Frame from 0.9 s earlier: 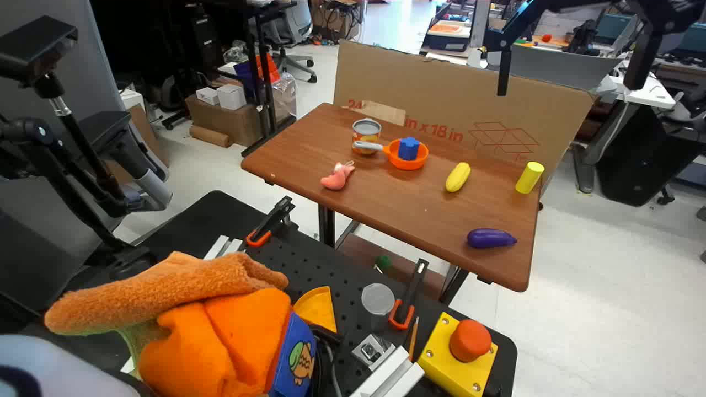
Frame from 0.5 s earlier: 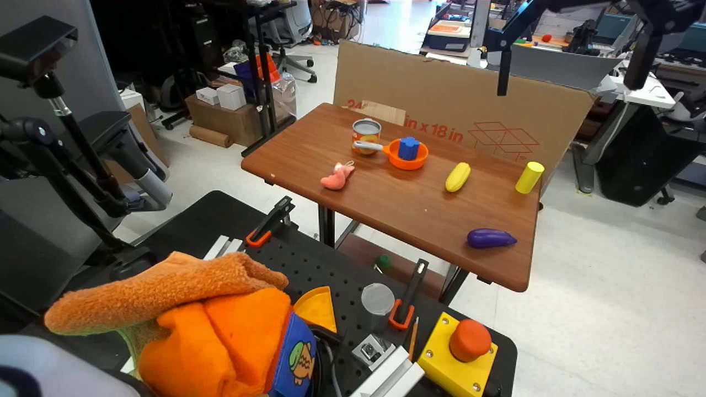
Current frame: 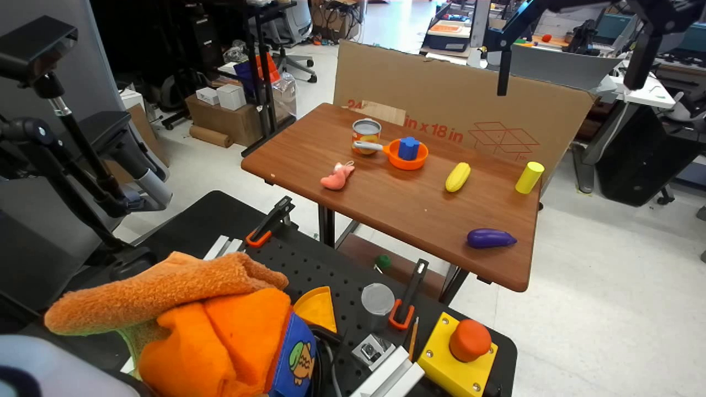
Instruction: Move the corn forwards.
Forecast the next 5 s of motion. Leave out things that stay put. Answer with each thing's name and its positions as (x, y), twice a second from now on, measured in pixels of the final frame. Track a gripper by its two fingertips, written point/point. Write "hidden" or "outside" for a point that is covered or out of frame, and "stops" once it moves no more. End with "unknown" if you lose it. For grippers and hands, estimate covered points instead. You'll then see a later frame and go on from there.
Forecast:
gripper: (632, 86)/(511, 93) (632, 86)/(511, 93) (625, 88)/(506, 94) (551, 96)/(463, 87) (529, 102)/(462, 91) (517, 120)/(462, 109) (508, 152)/(460, 140) (497, 175)/(454, 163) (486, 190)/(447, 179) (475, 188)/(458, 184) (467, 196)/(451, 193)

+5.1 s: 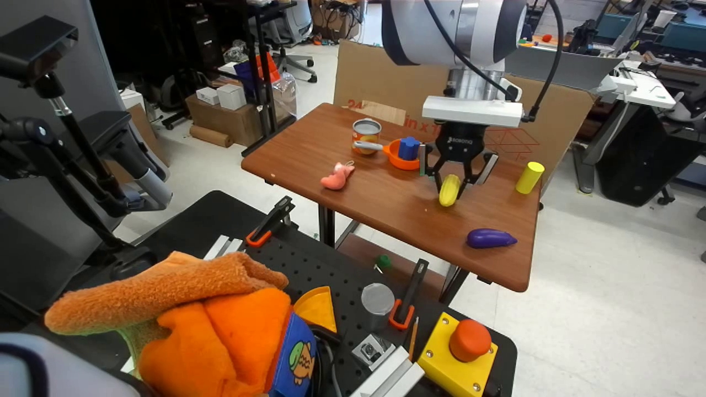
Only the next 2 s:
yellow toy corn: (449, 190) (421, 204) (415, 196) (417, 209) (414, 211)
gripper: (458, 200)/(441, 196) (432, 214)/(413, 212) (425, 205)/(407, 203) (427, 218)/(408, 216) (441, 220)/(395, 215)

